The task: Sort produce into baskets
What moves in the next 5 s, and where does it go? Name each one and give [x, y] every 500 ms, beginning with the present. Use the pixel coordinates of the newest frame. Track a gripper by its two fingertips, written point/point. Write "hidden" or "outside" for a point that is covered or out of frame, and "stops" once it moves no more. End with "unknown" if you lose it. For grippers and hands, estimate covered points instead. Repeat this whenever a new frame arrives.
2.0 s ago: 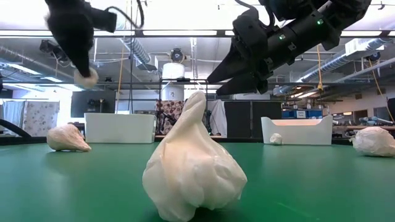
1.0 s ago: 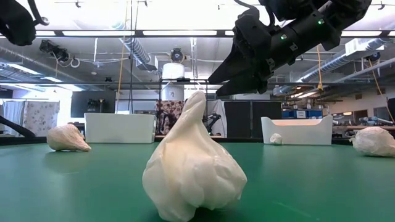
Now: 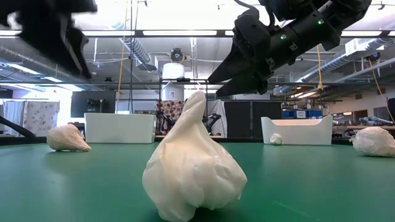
pinkish garlic bulb: [67, 139] [67, 139] [76, 134] [23, 77] hidden hidden hidden hidden hidden hidden hidden
robot's left gripper: [91, 78]/[81, 75] [79, 124]/[65, 126] [73, 137]/[64, 139] [12, 93]/outside outside outside outside outside outside [100, 29]/[100, 21] [108, 36]/[112, 32]
robot's right gripper: [209, 82]/[217, 95] [209, 82]/[217, 95] [209, 82]/[217, 95] [209, 82]/[217, 95] [209, 82]/[217, 95] [210, 83]/[218, 97] [211, 88]/[218, 100] [213, 91]/[220, 103] [244, 119]/[247, 112] [280, 129]/[267, 120] [290, 134]/[274, 127]

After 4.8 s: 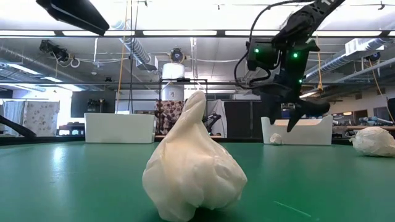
small white garlic bulb: [276, 139] [276, 139] [271, 131] [191, 62] [167, 43] [157, 43] [155, 32] hidden hidden hidden hidden
robot's left gripper: [106, 34]/[109, 29] [110, 38]/[116, 35] [111, 39]/[118, 37] [130, 46]/[140, 45] [151, 35]/[157, 47] [160, 38]/[163, 52] [158, 30]/[161, 37] outside outside outside outside
robot's right gripper: [289, 132]/[273, 125] [286, 142]/[272, 136] [275, 139]/[271, 137] [187, 64]/[188, 67] [162, 37]/[164, 45] [151, 37]/[152, 47] [149, 28]/[151, 42] [190, 76]/[199, 79] [186, 71]/[194, 77] [182, 65]/[190, 71] [184, 68]/[191, 74]

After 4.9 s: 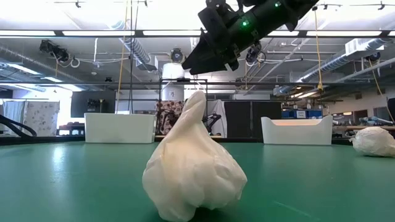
large papery garlic bulb: [375, 142] [375, 142] [375, 142] [371, 142] [364, 142] [300, 129] [255, 98] [211, 67] [134, 50] [49, 38] hidden
robot's left gripper: outside outside [38, 25]/[3, 20] [80, 62]/[57, 57] [130, 70]/[119, 67] [160, 62]/[164, 57] [183, 56]/[188, 49] [194, 61]/[202, 57] [198, 50]/[202, 47] [54, 47]/[42, 36] outside
robot's right gripper: [183, 67]/[191, 73] [187, 73]/[195, 79] [317, 115]/[317, 118] [387, 114]/[373, 115] outside/[388, 139] [308, 141]/[307, 140] [211, 77]/[213, 77] [200, 67]/[201, 68] [202, 73]/[206, 74] [231, 92]/[229, 102] [227, 91]/[228, 100]

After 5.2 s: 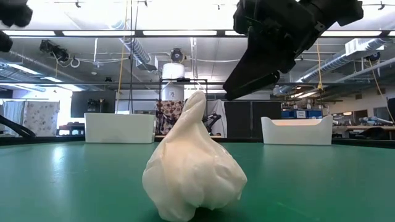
white garlic bulb: hidden hidden hidden hidden hidden hidden hidden [336, 68] [238, 1] hidden hidden
robot's left gripper: outside outside [74, 68]/[38, 52] [164, 33]/[148, 12] [164, 41]/[149, 20] [175, 72]/[162, 57] [183, 56]/[172, 36] [197, 25]/outside outside [215, 12]/outside outside
robot's right gripper: [226, 90]/[228, 99] [260, 103]/[258, 118] outside outside outside outside outside [313, 63]/[312, 65] outside outside outside

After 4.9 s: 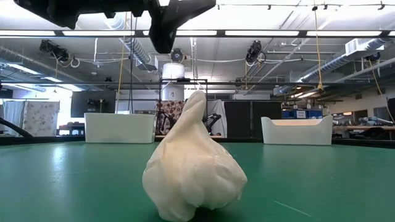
robot's left gripper: [216, 1]/outside outside [194, 14]/outside outside outside outside outside [17, 54]/outside [91, 45]/[67, 31] [128, 66]/[116, 62] outside
robot's right gripper: outside outside outside outside outside outside outside outside outside outside [250, 43]/[252, 54]

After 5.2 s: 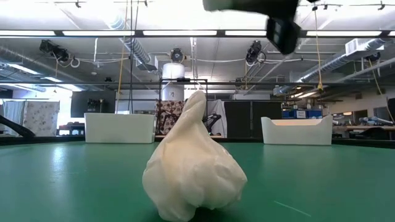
white garlic bulb: [217, 2] hidden hidden [47, 70] hidden hidden hidden hidden hidden hidden hidden
robot's left gripper: outside outside outside [63, 84]/[45, 84] outside outside outside outside outside outside outside
robot's right gripper: outside/[220, 11] outside outside/[204, 24] [240, 73]/[245, 92] [244, 84]/[249, 104] [248, 91]/[253, 111] [248, 87]/[252, 108] [265, 8]/[248, 61] [237, 10]/[196, 91] [206, 74]/[191, 102] [193, 77]/[185, 99]

